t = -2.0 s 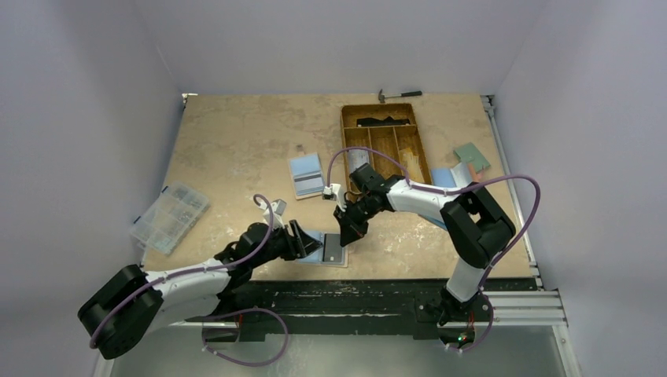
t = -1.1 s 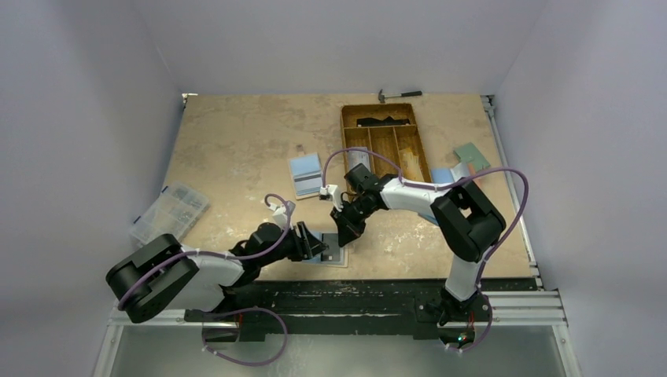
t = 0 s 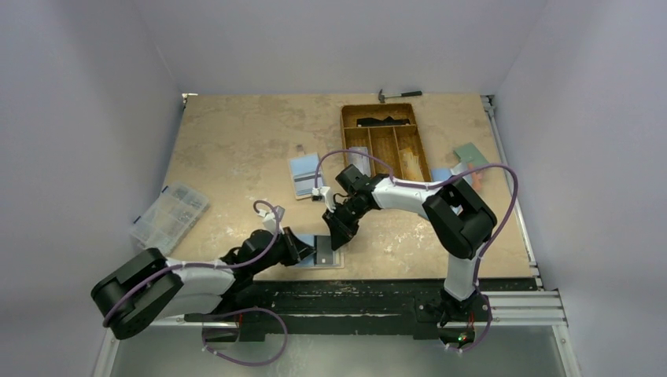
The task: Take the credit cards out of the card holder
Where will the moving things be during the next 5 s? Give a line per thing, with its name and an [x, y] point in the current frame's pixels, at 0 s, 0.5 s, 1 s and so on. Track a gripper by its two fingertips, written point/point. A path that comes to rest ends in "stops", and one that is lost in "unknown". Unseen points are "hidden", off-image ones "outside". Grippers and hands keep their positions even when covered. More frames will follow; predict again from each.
black credit card: [323, 250] [313, 250] [310, 248] [306, 246] [310, 247] [316, 248] [322, 249] [337, 225] [369, 153] [383, 111] [382, 104]
robot's left gripper: [315, 250]/[315, 250] [308, 250]/[308, 250] [303, 247]/[303, 247] [301, 244]/[301, 244] [305, 243]/[305, 243] [315, 244]/[315, 244] [320, 243]/[320, 243] [298, 229]/[316, 233] [285, 234]/[305, 234] stops
robot's right gripper: [333, 249]/[334, 247] [332, 251]/[334, 245] [335, 256]/[336, 247] [335, 254]/[334, 244] [337, 248]/[336, 237] [332, 241]/[329, 228] [330, 243]/[328, 239] [335, 236]/[335, 236] [380, 140]/[380, 140] [390, 110]/[390, 110] [386, 105]/[386, 105]

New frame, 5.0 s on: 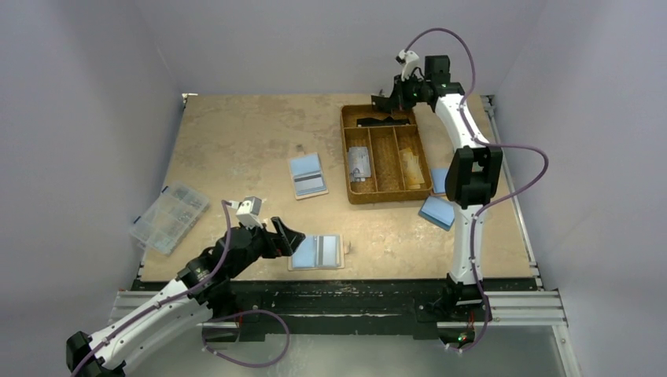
black credit card: [382, 103] [381, 113] [381, 118] stops
robot's left gripper: [283, 236]/[304, 235] [282, 237]/[304, 235] [285, 237]/[305, 235] [297, 244]/[315, 243] [303, 244]/[319, 243] [300, 245]/[318, 244] [298, 246]/[319, 246] [300, 243]/[325, 243] [317, 246]/[338, 247] stops
robot's right gripper: [386, 103]/[386, 103] [385, 112]/[386, 111] [397, 105]/[409, 102] [390, 130]/[399, 121] [382, 174]/[386, 163] [379, 182]/[382, 169] [376, 187]/[377, 174] [375, 190]/[376, 177] stops

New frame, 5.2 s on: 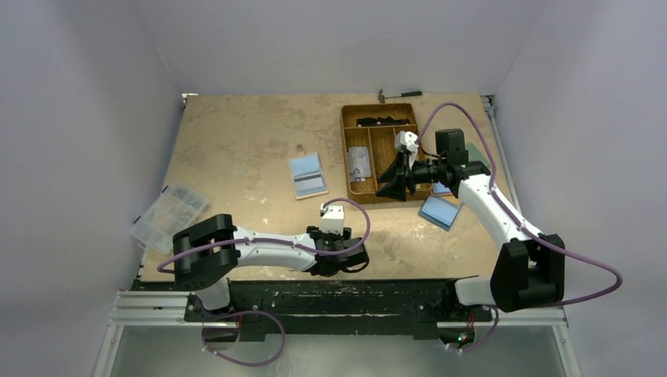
robot's left gripper: [319, 250]/[339, 251] [314, 253]/[328, 252] [310, 251]/[323, 249] [307, 253]/[322, 250] [304, 254]/[323, 251] [307, 250]/[326, 250] [305, 252]/[326, 253] [307, 253]/[329, 254] [310, 253]/[330, 254] [307, 256]/[324, 256] [310, 256]/[324, 254]
robot's right gripper: [375, 194]/[377, 181] [375, 194]/[377, 182] [375, 194]/[376, 182] [373, 196]/[373, 186] [362, 209]/[362, 198] [362, 209]/[361, 199] [361, 211]/[361, 201] [361, 211]/[361, 201] [361, 211]/[361, 201] [360, 214]/[359, 204] [341, 232]/[340, 226]

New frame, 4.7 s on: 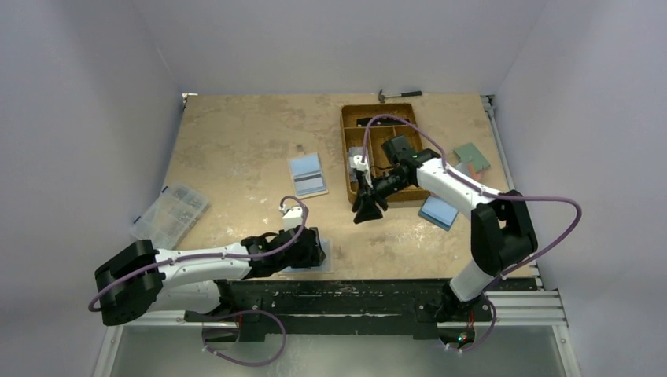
open beige card holder with blue sleeves: [306, 256] [308, 255] [312, 256] [314, 256] [313, 256] [313, 256] [309, 245] [311, 235] [312, 233] [312, 229] [314, 227]
silver credit card: [319, 255] [321, 254] [324, 256] [326, 256] [325, 256] [325, 256] [321, 246] [321, 235] [322, 233] [320, 229] [323, 227]
robot's left gripper: [309, 256]/[324, 255] [309, 256]/[323, 254] [313, 256]/[325, 254] [315, 256]/[332, 254] [307, 257]/[319, 255] [302, 255]/[306, 254] [304, 245]/[304, 245] [311, 237]/[311, 237] [312, 233]/[312, 233] stops
robot's right gripper: [353, 222]/[352, 212] [337, 230]/[337, 230] [326, 242]/[326, 242] [317, 249]/[317, 249] [315, 255]/[315, 255] [317, 254]/[317, 254] [319, 250]/[318, 247] [325, 234]/[323, 228] stops

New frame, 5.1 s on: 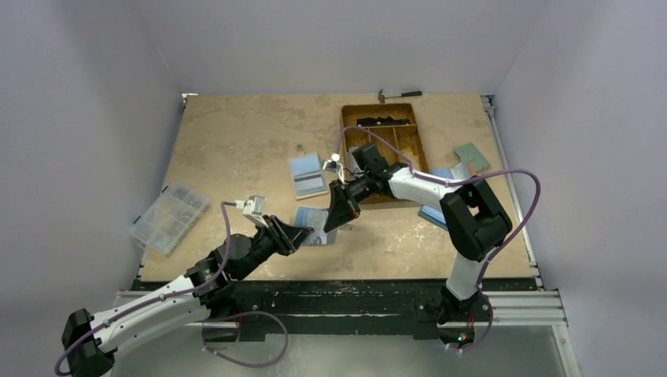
open beige card holder with blue sleeves: [315, 226] [305, 227] [296, 239] [289, 248] stops
silver credit card: [324, 227] [320, 228] [343, 190] [361, 162] [360, 165] stops
robot's left gripper: [310, 228]/[313, 228] [300, 229]/[300, 229] [292, 236]/[292, 236] [283, 247]/[283, 247] [284, 246]/[284, 246] [280, 246]/[292, 243] [279, 240]/[296, 237] [298, 228]/[319, 230] [266, 160]/[294, 156] [249, 157]/[277, 156] [247, 158]/[276, 159]
robot's right gripper: [325, 230]/[325, 230] [327, 230]/[327, 230] [345, 206]/[345, 206] [367, 156]/[367, 156] [366, 163]/[368, 161] [377, 137]/[387, 127] [389, 167]/[407, 141] [392, 191]/[406, 164] [409, 162]/[436, 149] [410, 165]/[436, 150] [414, 160]/[439, 148]

